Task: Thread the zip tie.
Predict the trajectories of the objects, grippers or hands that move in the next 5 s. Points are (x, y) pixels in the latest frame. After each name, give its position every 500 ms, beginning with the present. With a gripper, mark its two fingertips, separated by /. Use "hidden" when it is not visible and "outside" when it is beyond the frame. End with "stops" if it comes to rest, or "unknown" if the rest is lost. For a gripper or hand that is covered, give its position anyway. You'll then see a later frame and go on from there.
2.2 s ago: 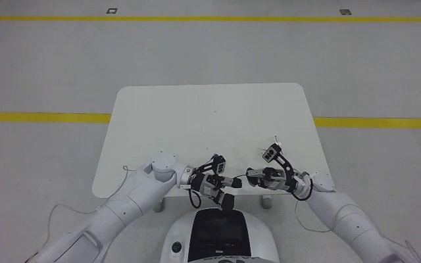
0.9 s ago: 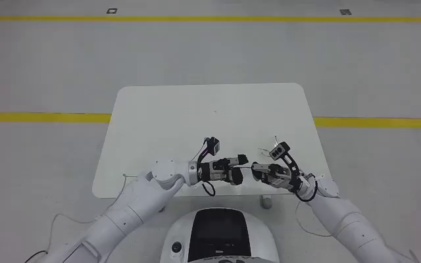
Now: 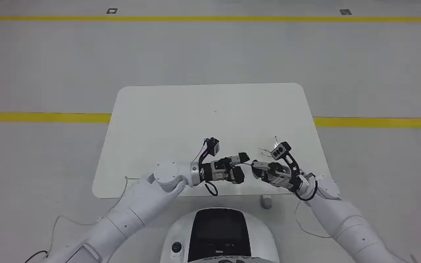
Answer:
black zip tie: (247, 164) (245, 166) (243, 167) (242, 167) (242, 167) (241, 169) (241, 169) (241, 170) (240, 169) (238, 168) (237, 167)
robot's left gripper: (243, 176)/(247, 156) (240, 173)/(244, 154) (240, 172)/(243, 154) (243, 171)/(246, 159) (245, 173)/(248, 164) (246, 170)/(247, 166) (247, 170)/(247, 168) (247, 170)/(248, 169) (248, 170)/(248, 170) (248, 172)/(248, 172) (244, 166)/(244, 166)
robot's right gripper: (251, 164)/(251, 165) (246, 167)/(246, 167) (246, 167)/(246, 167) (246, 167)/(246, 167) (247, 167)/(247, 167) (247, 168)/(247, 168) (247, 167)/(247, 168) (247, 168)/(247, 168) (247, 168)/(247, 168) (263, 150)/(248, 170) (265, 149)/(248, 172)

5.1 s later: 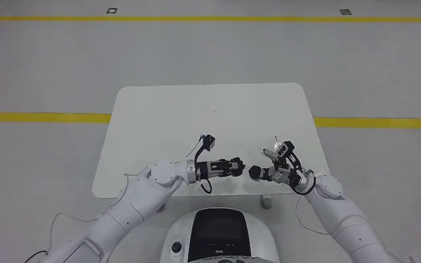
black zip tie: (236, 166) (237, 169) (236, 161) (235, 161) (234, 160) stops
robot's left gripper: (243, 166)/(243, 165) (244, 168)/(244, 168) (243, 160)/(243, 160) (242, 160)/(242, 160) (239, 154)/(239, 154) stops
robot's right gripper: (265, 149)/(248, 172) (265, 149)/(248, 172) (265, 149)/(248, 172) (265, 149)/(248, 172) (265, 149)/(248, 172) (265, 149)/(248, 172) (279, 136)/(265, 157) (274, 134)/(271, 154) (275, 136)/(282, 150) (272, 137)/(286, 147) (269, 141)/(292, 139)

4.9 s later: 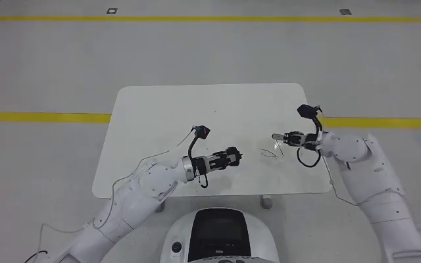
robot's right gripper: (271, 136)/(292, 138) (264, 149)/(287, 139) (263, 152)/(286, 135) (265, 158)/(284, 133) (263, 159)/(282, 134) (261, 159)/(281, 136) (263, 159)/(283, 135) (268, 158)/(286, 135) (268, 153)/(277, 142) (266, 158)/(275, 146) (266, 161)/(276, 149)

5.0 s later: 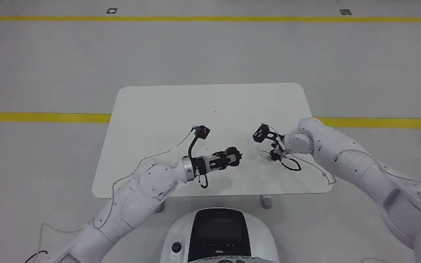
black zip tie: (268, 157) (268, 157) (269, 156) (270, 154) (270, 153) (270, 152) (270, 152) (270, 152) (270, 152) (271, 151) (271, 147)
robot's right gripper: (266, 161)/(276, 149) (266, 161)/(275, 149) (265, 160)/(274, 148) (266, 157)/(272, 149) (268, 153)/(272, 147) (267, 155)/(271, 148) (268, 155)/(271, 151) (268, 154)/(270, 151) (268, 155)/(271, 151) (269, 153)/(270, 153) (269, 148)/(269, 148)

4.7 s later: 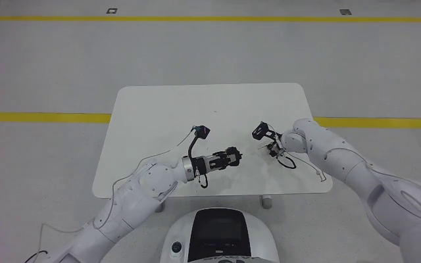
black zip tie: (271, 151) (270, 145) (269, 140) (267, 137) (264, 130) (264, 130) (264, 130) (265, 131) (262, 132) (256, 136) (255, 140)
robot's right gripper: (269, 152)/(270, 152) (268, 145)/(268, 145) (266, 140)/(266, 140) (262, 135)/(262, 135) (262, 129)/(262, 129) (262, 129)/(262, 129) (262, 129)/(262, 129) (262, 129)/(262, 129) (259, 129)/(259, 129) (252, 136)/(252, 136) (254, 135)/(254, 135)

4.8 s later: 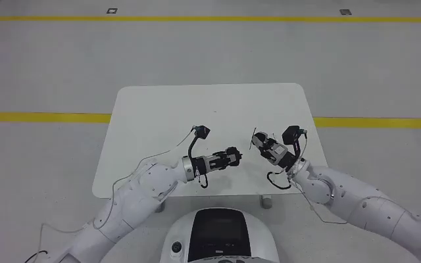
black zip tie: (252, 139) (259, 143) (265, 147) (268, 150) (268, 151) (263, 150) (259, 150) (256, 151) stops
robot's right gripper: (251, 137)/(251, 137) (264, 140)/(264, 140) (267, 149)/(267, 149) (269, 146)/(270, 146) (268, 150)/(268, 150) (259, 150)/(259, 150) (258, 150)/(259, 150) (257, 151)/(257, 151) stops

